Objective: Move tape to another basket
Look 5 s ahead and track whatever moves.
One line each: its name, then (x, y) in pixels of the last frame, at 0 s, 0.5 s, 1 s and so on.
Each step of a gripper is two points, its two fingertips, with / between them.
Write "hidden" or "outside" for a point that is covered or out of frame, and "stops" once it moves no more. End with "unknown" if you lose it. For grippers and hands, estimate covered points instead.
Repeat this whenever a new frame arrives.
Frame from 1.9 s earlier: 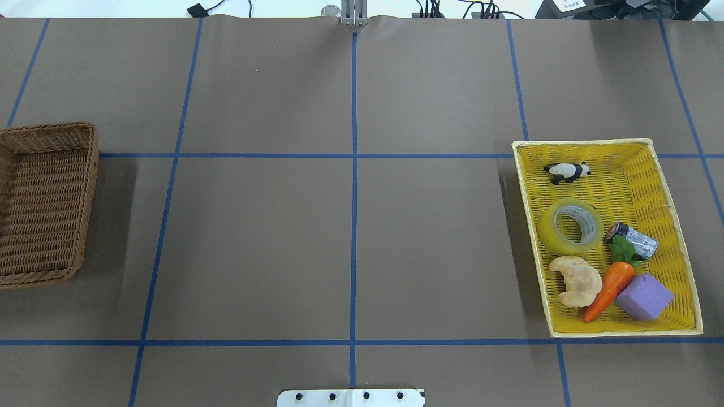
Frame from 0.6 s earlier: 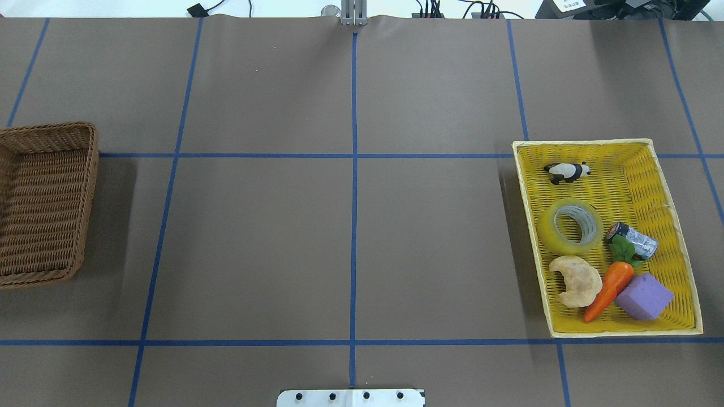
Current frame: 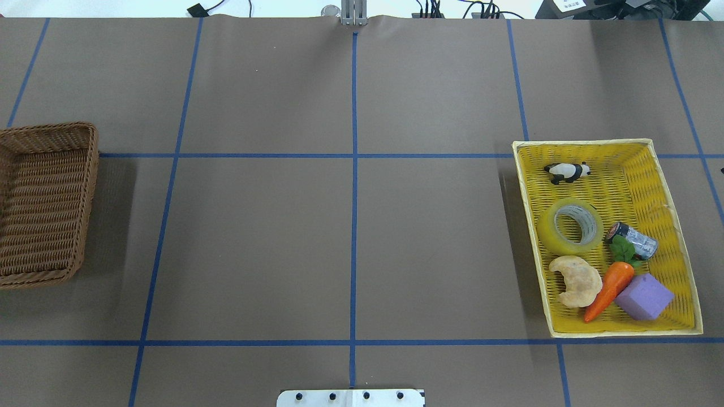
yellow tape roll: (570, 226) (570, 226) (570, 226) (570, 226) (570, 226) (570, 226) (568, 227) (566, 218) (555, 194) (508, 193) (455, 193)
robot's right gripper: outside (678, 177)/(709, 154) (616, 207)/(641, 182) (594, 219)/(619, 197) (587, 218)/(612, 197) (582, 222)/(605, 202) (578, 221)/(585, 215) (576, 208)/(582, 203) (573, 184)/(579, 181) (529, 184)/(536, 184) (471, 199)/(479, 201)

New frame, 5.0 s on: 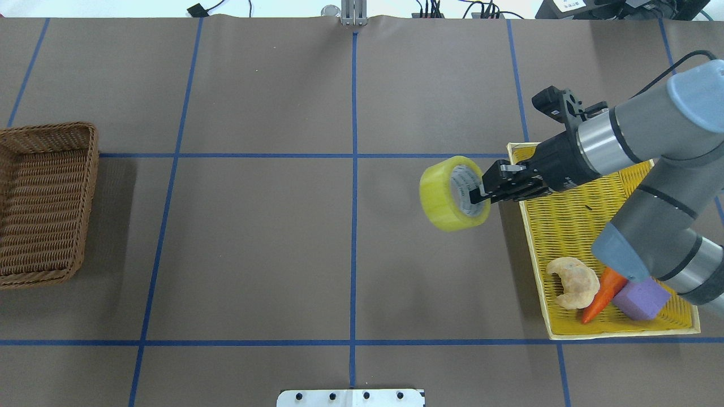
yellow tape roll: (455, 193) (396, 198) (348, 204) (333, 212) (329, 216) (327, 217) (327, 216) (328, 216) (328, 215) (318, 212) (312, 217)
robot's left gripper: outside outside outside (14, 140)/(21, 132) (64, 142)/(75, 146) (107, 154)/(128, 161) (163, 183)/(184, 176) (222, 192)/(239, 167) (274, 206)/(273, 165) (293, 207)/(287, 163) (296, 216)/(287, 172)
robot's right gripper: (471, 199)/(478, 202) (404, 211)/(411, 215) (366, 216)/(373, 222) (352, 225)/(359, 230) (347, 229)/(355, 234) (346, 230)/(353, 235) (345, 227)/(352, 232) (344, 225)/(350, 230) (342, 227)/(346, 233) (328, 225)/(332, 231) (324, 230)/(327, 237)

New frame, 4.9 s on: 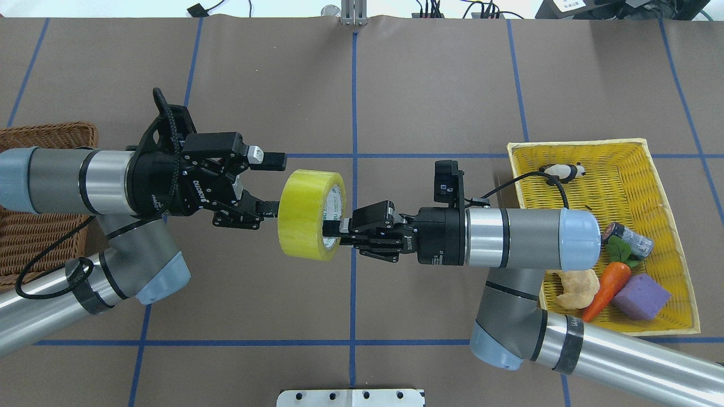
yellow tape roll: (312, 215) (311, 224) (310, 233) (309, 243) (309, 239) (309, 236) (299, 229) (240, 151) (168, 97) (91, 73) (34, 81)
robot's left gripper: (295, 212)/(287, 168) (302, 230)/(293, 187) (308, 230)/(300, 191) (308, 227)/(303, 201) (310, 222)/(307, 208) (309, 221)/(307, 210) (299, 217)/(297, 207) (243, 139)/(239, 128) (174, 84)/(172, 74) (89, 53)/(91, 45) (34, 66)/(40, 61)
robot's right gripper: (323, 229)/(326, 235) (322, 235)/(324, 242) (318, 250)/(321, 257) (318, 257)/(321, 264) (316, 256)/(319, 263) (321, 242)/(329, 268) (336, 223)/(344, 253) (365, 194)/(376, 211) (398, 157)/(421, 168) (481, 158)/(508, 162) (566, 147)/(599, 139)

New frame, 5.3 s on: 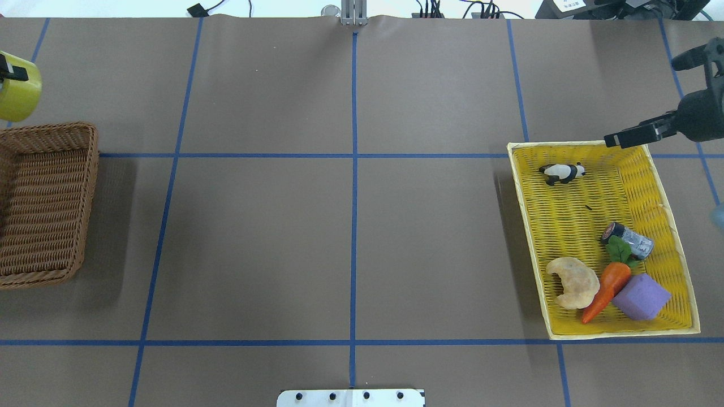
yellow tape roll: (12, 87) (12, 132) (13, 169) (17, 184) (24, 191) (29, 194) (33, 196) stops
robot's left gripper: (18, 77)/(26, 74) (9, 116)/(20, 114) (24, 162)/(35, 161) (29, 175)/(40, 174) (38, 186)/(48, 185) (45, 188)/(55, 187) (48, 190)/(59, 190) (42, 189)/(67, 187) (33, 160)/(64, 159) outside/(13, 130) outside
robot's right gripper: (606, 142)/(639, 128) (647, 146)/(681, 132) (675, 156)/(710, 141) (684, 157)/(721, 142) (686, 159)/(723, 144) (685, 158)/(722, 143) (684, 157)/(721, 142) (683, 154)/(720, 140) (703, 139)/outside outside outside

